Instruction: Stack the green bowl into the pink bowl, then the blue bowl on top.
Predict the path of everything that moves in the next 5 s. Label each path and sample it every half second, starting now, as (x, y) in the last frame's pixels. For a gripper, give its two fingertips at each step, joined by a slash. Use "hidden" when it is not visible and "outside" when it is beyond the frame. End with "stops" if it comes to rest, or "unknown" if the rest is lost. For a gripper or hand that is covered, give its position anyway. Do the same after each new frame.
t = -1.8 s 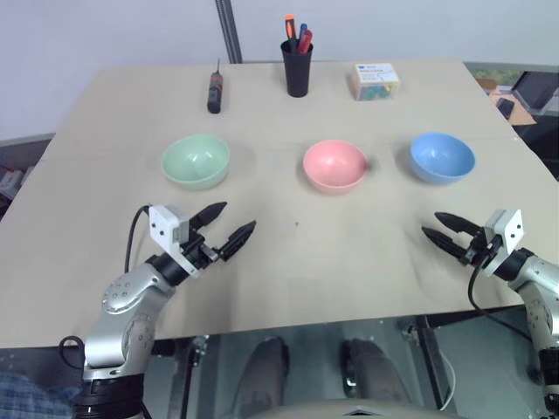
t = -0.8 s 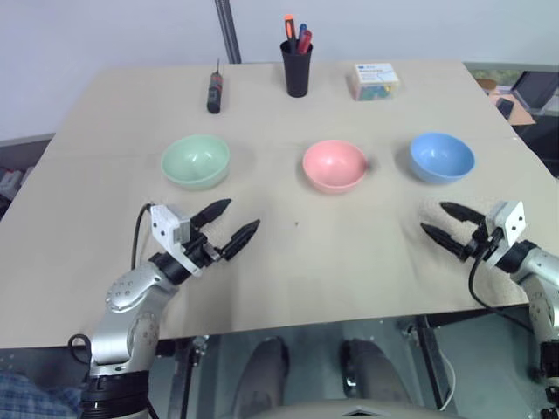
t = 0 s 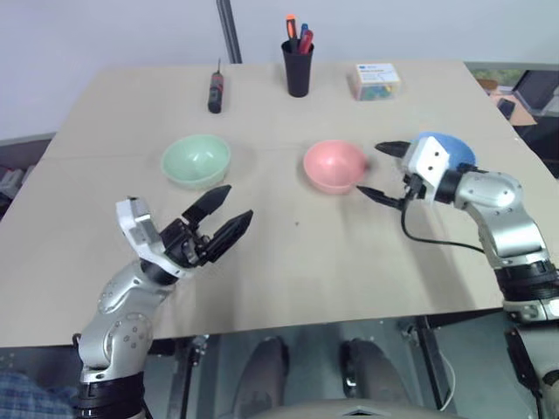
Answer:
pink bowl: (335, 166) (335, 166) (335, 182) (336, 198) (335, 214) stops
green bowl: (196, 161) (196, 161) (196, 161) (196, 161) (196, 161) (196, 161) (196, 161) (197, 161) (195, 157) (203, 156) (226, 154)
left gripper: (231, 185)/(253, 210) (223, 201)/(247, 224) (225, 201)/(249, 225) (226, 201)/(252, 226) (230, 199)/(255, 225) (227, 190)/(253, 214) (210, 176)/(239, 195) (207, 163)/(236, 183) (215, 173)/(241, 195) (222, 171)/(238, 183) (243, 169)/(251, 174)
right gripper: (375, 147)/(355, 186) (321, 175)/(318, 214) (324, 196)/(322, 225) (326, 216)/(325, 237) (325, 228)/(328, 250) (345, 181)/(339, 227) (416, 178)/(399, 218) (449, 178)/(426, 216) (452, 175)/(429, 216) (449, 177)/(426, 219) (446, 178)/(425, 221)

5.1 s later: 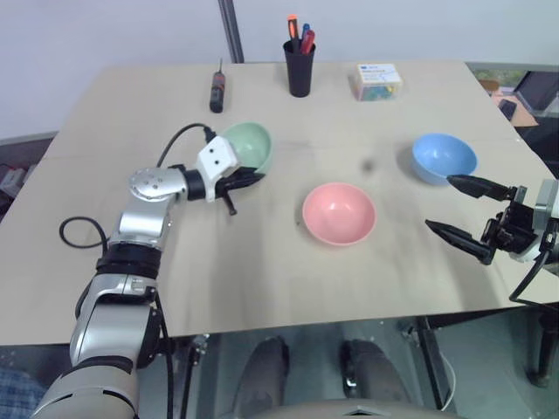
pink bowl: (338, 215) (337, 213) (332, 209) (337, 214) (338, 216) (336, 216) hidden hidden (324, 222) (335, 222) (337, 222)
green bowl: (243, 152) (318, 173) (331, 201) (338, 208) (339, 209) (336, 210) (327, 218) (317, 228) (321, 219) (334, 217) (337, 217)
blue bowl: (442, 158) (442, 158) (442, 158) (442, 158) (442, 158) (437, 157) (402, 162) (360, 169) (341, 173) (338, 204) (338, 212)
left gripper: (258, 168)/(266, 175) (320, 197)/(323, 209) (329, 198)/(328, 221) (301, 161)/(310, 202) (246, 172)/(260, 210) (231, 193)/(245, 233) (231, 196)/(244, 237) (232, 195)/(245, 236) (233, 193)/(245, 233) (233, 194)/(245, 233) (227, 197)/(245, 230)
right gripper: (446, 178)/(425, 221) (447, 180)/(425, 222) (448, 180)/(425, 221) (450, 169)/(425, 209) (436, 156)/(413, 187) (423, 165)/(410, 180) (391, 180)/(381, 191) (354, 194)/(345, 207) (334, 203)/(327, 217) (328, 190)/(325, 233) (412, 158)/(392, 192)

